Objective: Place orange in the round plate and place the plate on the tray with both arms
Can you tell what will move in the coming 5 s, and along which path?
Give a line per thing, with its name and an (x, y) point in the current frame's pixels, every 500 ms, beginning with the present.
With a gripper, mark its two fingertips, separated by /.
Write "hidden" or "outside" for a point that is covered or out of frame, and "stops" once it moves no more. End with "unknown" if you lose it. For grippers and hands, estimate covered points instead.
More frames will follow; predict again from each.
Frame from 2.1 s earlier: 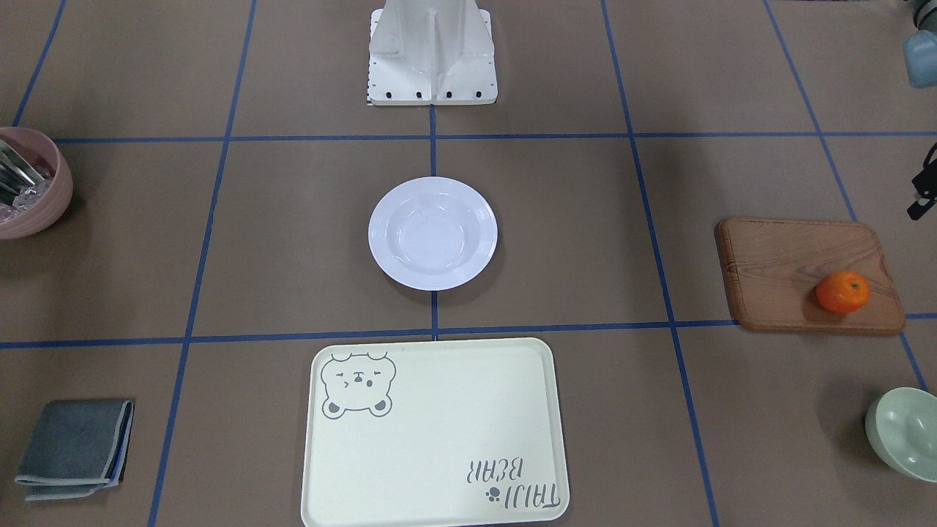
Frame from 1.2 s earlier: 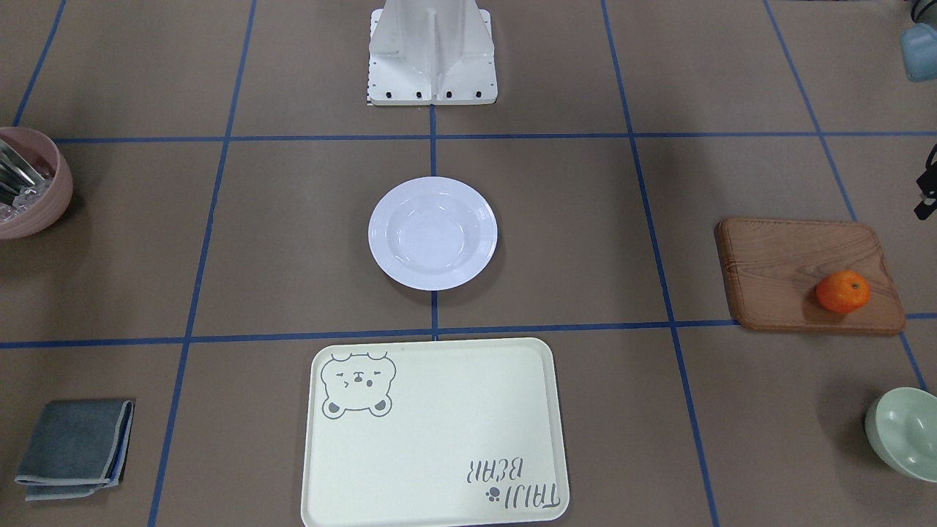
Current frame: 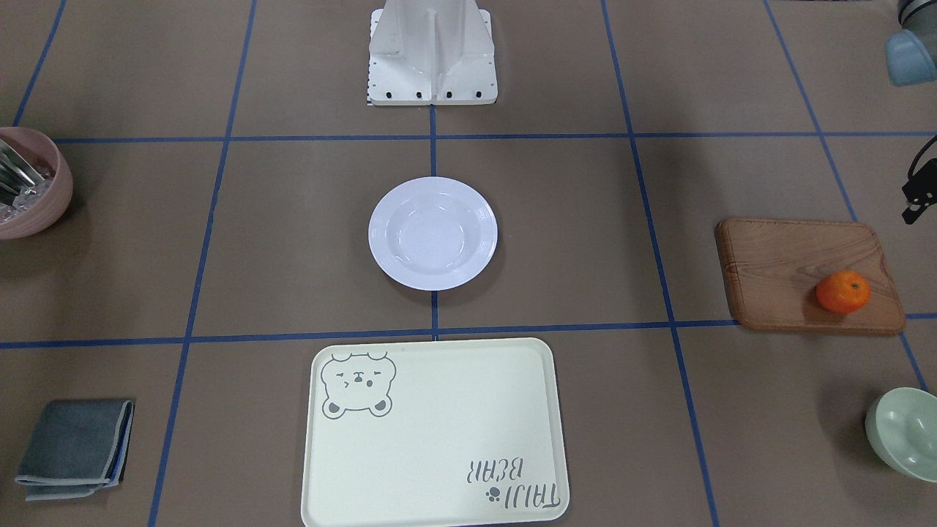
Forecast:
orange: (843, 291) (843, 291) (843, 291) (843, 291) (799, 281) (735, 267) (666, 254) (581, 246) (495, 238) (428, 232) (440, 238)
robot's left gripper: outside/(910, 221) (927, 265)/(869, 259) (892, 294)/(837, 286) (875, 303)/(821, 295) (861, 298)/(819, 292) (828, 293)/(788, 287) (649, 244)/(610, 245) (492, 221)/(453, 224) (449, 230)/(410, 234) (451, 232)/(414, 236) (462, 235)/(423, 238)
robot's right gripper: outside outside outside outside outside outside outside outside (38, 236)/outside (190, 230)/(133, 245) (309, 215)/(261, 227)

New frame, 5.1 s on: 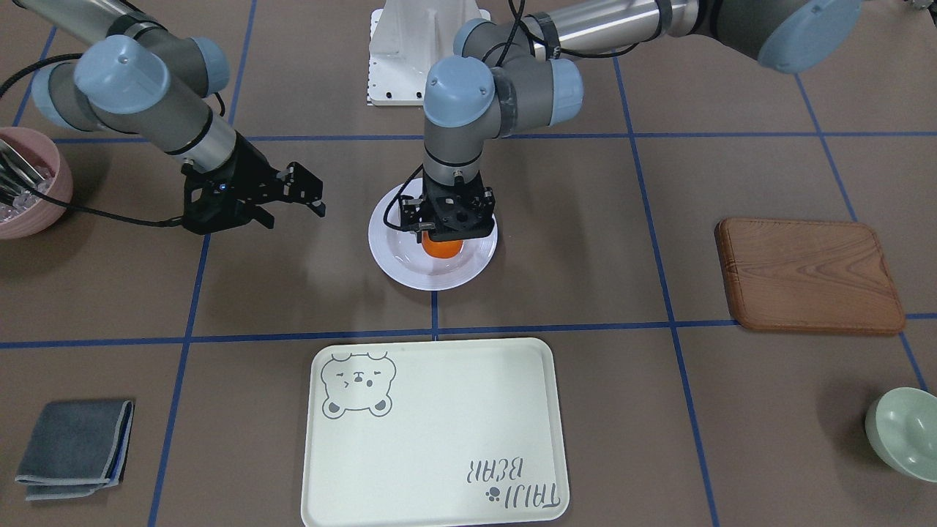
orange: (442, 239) (430, 244) (429, 244) (429, 244) (430, 244) (431, 244) (435, 244) (440, 243) (438, 280) (435, 323) (432, 367)
white round plate: (433, 233) (433, 233) (434, 233) (435, 233) (435, 233) (436, 233) (440, 233) (446, 233) (442, 267) (438, 308) (433, 348)
robot's left gripper: (467, 234)/(425, 238) (508, 223)/(456, 228) (580, 216)/(524, 218) (633, 222)/(574, 223) (650, 226)/(591, 226) (700, 232)/(640, 231) (716, 232)/(655, 231) (720, 232)/(659, 232) (743, 236)/(681, 235) (810, 244)/(744, 242) (842, 247)/(774, 244)
robot's right gripper: (324, 214)/(278, 226) (361, 222)/(318, 231) (375, 226)/(336, 233) (384, 226)/(354, 234) (394, 219)/(371, 228) (401, 221)/(385, 228) (404, 219)/(394, 224) (406, 218)/(402, 220) (403, 217)/(402, 218) (392, 237)/(392, 238) (397, 302)/(397, 302)

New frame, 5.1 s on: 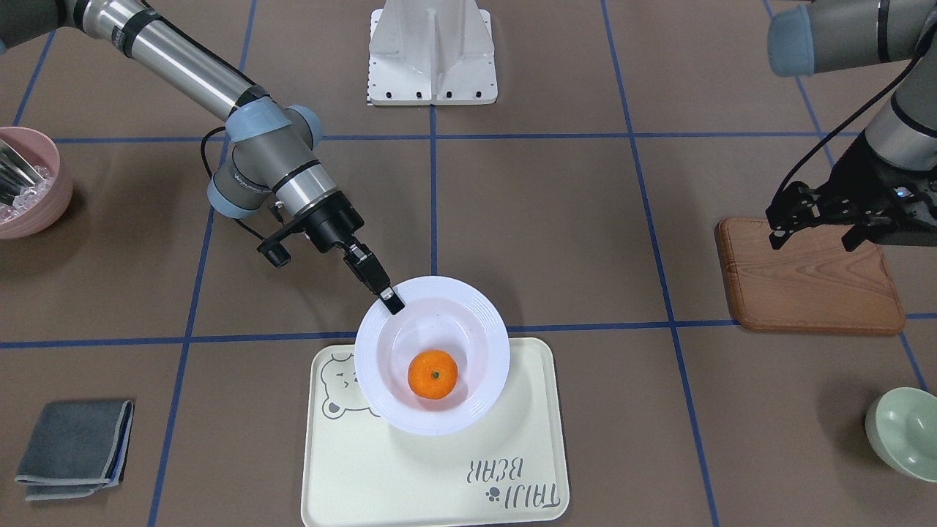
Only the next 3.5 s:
orange: (432, 375) (425, 406) (426, 414) stops
white round plate: (432, 356) (427, 388) (428, 397) stops
robot's left gripper: (843, 246)/(775, 244) (847, 243)/(778, 240) (851, 242)/(782, 240) (852, 243)/(784, 241) (861, 244)/(792, 239) (873, 242)/(804, 233) (899, 235)/(831, 224) (914, 226)/(847, 218)
robot's right gripper: (399, 313)/(399, 313) (399, 349)/(399, 348) (410, 359)/(407, 354) (390, 306)/(384, 300) (325, 253)/(300, 257) (155, 284)/(109, 295) (3, 287)/outside outside

